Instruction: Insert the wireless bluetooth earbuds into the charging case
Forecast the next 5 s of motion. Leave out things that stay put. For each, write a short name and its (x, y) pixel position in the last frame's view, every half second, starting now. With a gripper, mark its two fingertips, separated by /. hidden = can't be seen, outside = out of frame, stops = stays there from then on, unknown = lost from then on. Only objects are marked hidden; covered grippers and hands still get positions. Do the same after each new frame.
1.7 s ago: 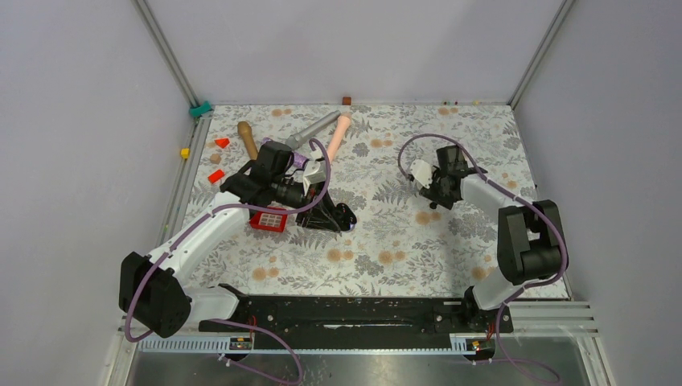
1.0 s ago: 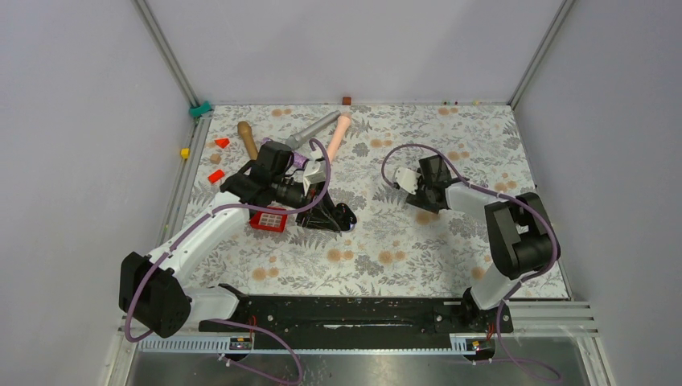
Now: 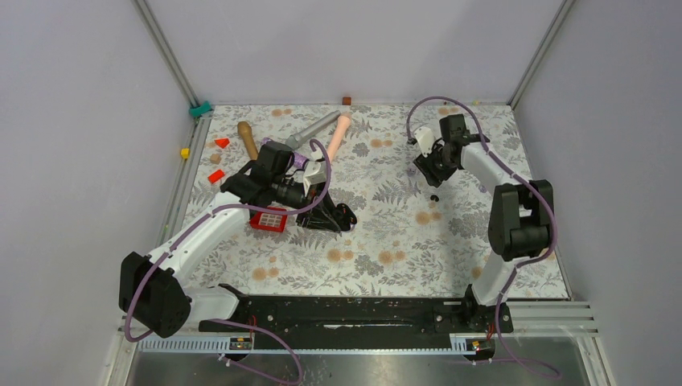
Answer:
black earbud: (434, 197) (435, 198) (436, 199) (435, 201) (434, 201) (432, 199) (430, 195) (409, 185) (380, 190) (365, 189) (359, 185)
black charging case: (344, 218) (344, 218) (344, 218) (344, 218) (344, 218) (344, 218) (344, 218) (344, 218) (341, 210) (335, 201) (331, 195)
robot's left gripper: (344, 222)/(342, 229) (343, 222)/(342, 229) (343, 223)/(341, 230) (343, 223)/(341, 230) (343, 223)/(341, 230) (343, 223)/(341, 230) (343, 223)/(341, 230) (343, 223)/(342, 230) (341, 217)/(340, 224) (335, 205)/(335, 212) (330, 200)/(331, 207)
robot's right gripper: (429, 184)/(438, 175) (431, 196)/(439, 188) (433, 198)/(442, 190) (433, 200)/(440, 193) (434, 202)/(436, 200) (433, 202)/(433, 202) (433, 196)/(433, 195) (420, 180)/(421, 179) (380, 196)/(380, 196) (368, 189)/(369, 188) (363, 186)/(364, 185)

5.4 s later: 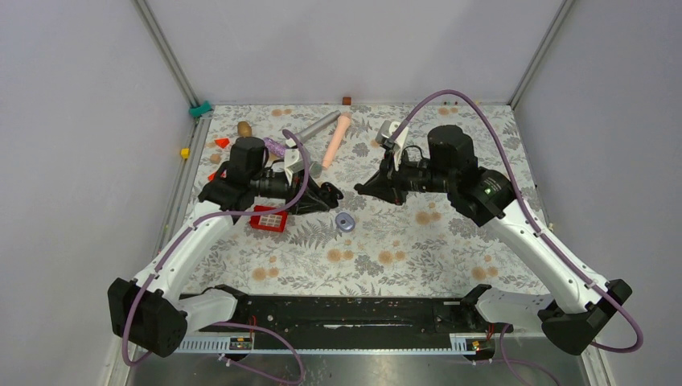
black earbud: (357, 188) (352, 193) (346, 199) (342, 203) (340, 204) (339, 204) hidden hidden hidden hidden hidden
robot's right gripper: (361, 189)/(362, 188) (356, 194)/(356, 193) (349, 201)/(350, 200) (343, 205)/(344, 205) (341, 207)/(342, 206) (340, 208)/(340, 207) (340, 207)/(340, 206) (338, 207)/(338, 206) (338, 209)/(338, 206) (340, 214)/(342, 207) (343, 204)/(345, 199)

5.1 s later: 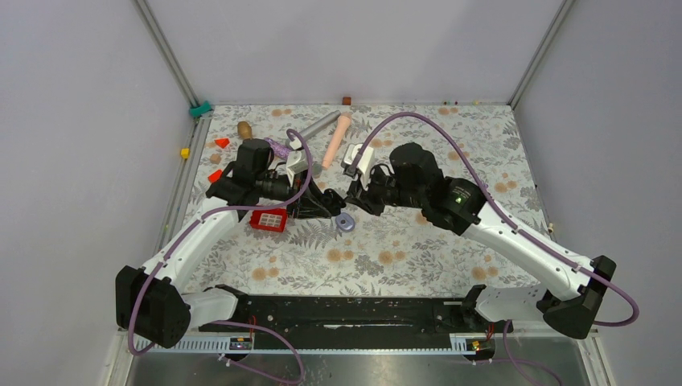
black charging case: (334, 202) (334, 202) (333, 206) (333, 207) (364, 222) (402, 231) (419, 234) (426, 236) stops
robot's left gripper: (333, 207)/(332, 214) (333, 207)/(332, 214) (333, 208)/(332, 215) (334, 208)/(333, 215) (363, 225)/(363, 231) (408, 234)/(410, 238) (418, 239)/(421, 243) (417, 237)/(425, 245) (406, 217)/(419, 235) (346, 191)/(363, 212) (337, 209)/(355, 229)
robot's right gripper: (345, 198)/(346, 193) (345, 192)/(348, 187) (339, 203)/(342, 198) (347, 200)/(363, 169) (424, 163)/(456, 143) (446, 161)/(482, 145) (444, 162)/(479, 147) stops

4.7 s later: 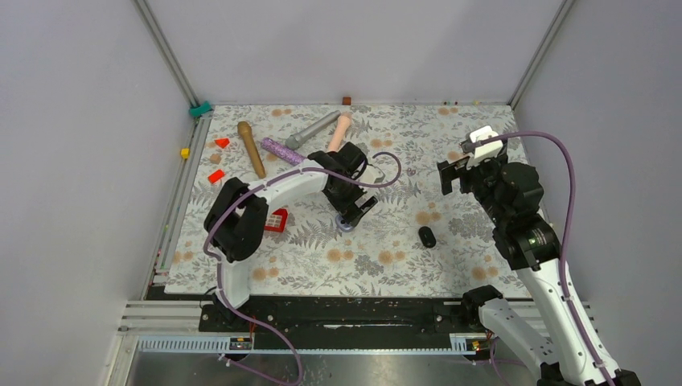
lavender charging case: (345, 222) (345, 222) (345, 222) hidden hidden hidden hidden hidden (375, 197) (381, 192) (381, 193)
robot's left gripper: (338, 204)/(355, 225) (337, 214)/(355, 232) (339, 218)/(352, 230) (345, 190)/(356, 205) (363, 190)/(372, 208) (369, 194)/(377, 212) (370, 195)/(378, 213) (370, 195)/(378, 214) (368, 189)/(379, 217) (357, 180)/(364, 205) (373, 207)/(372, 226)
robot's right gripper: (439, 162)/(474, 146) (441, 162)/(476, 146) (438, 162)/(473, 147) (439, 149)/(472, 150) (388, 167)/(404, 171) (372, 190)/(385, 190) (370, 200)/(378, 200) (372, 200)/(376, 200) (373, 200)/(377, 199) (381, 190)/(385, 187) (384, 190)/(386, 184)

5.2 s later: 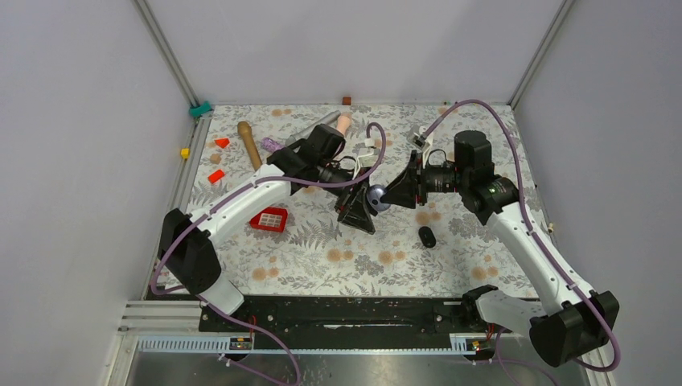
robot's left gripper: (377, 214)/(375, 230) (380, 209)/(378, 223) (379, 209)/(379, 218) (377, 203)/(377, 212) (377, 205)/(377, 211) (376, 207)/(376, 212) (376, 206)/(376, 212) (373, 209)/(373, 215) (354, 194)/(354, 201) (354, 202)/(353, 209) (362, 210)/(362, 217)
robot's right gripper: (381, 198)/(382, 192) (379, 202)/(380, 196) (380, 203)/(381, 197) (380, 203)/(381, 197) (379, 202)/(381, 196) (379, 204)/(383, 192) (383, 201)/(390, 185) (396, 189)/(411, 167) (419, 158)/(442, 146) (492, 150)/(514, 151) (482, 173)/(499, 176)

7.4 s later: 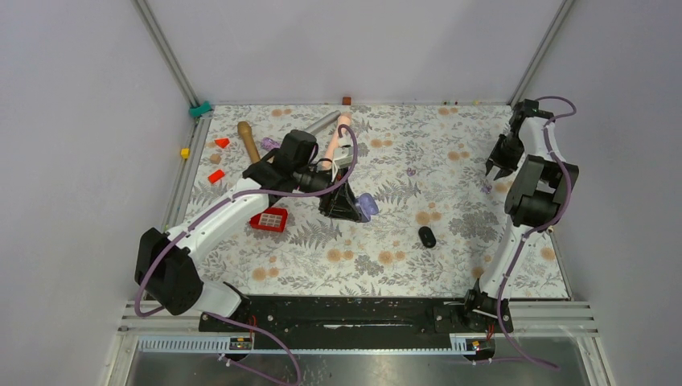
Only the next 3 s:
robot's right gripper: (487, 175)/(495, 179) (491, 187)/(497, 190) (490, 185)/(494, 187) (486, 188)/(491, 190) (505, 185)/(507, 185) (497, 194)/(497, 195) (490, 187)/(490, 187)

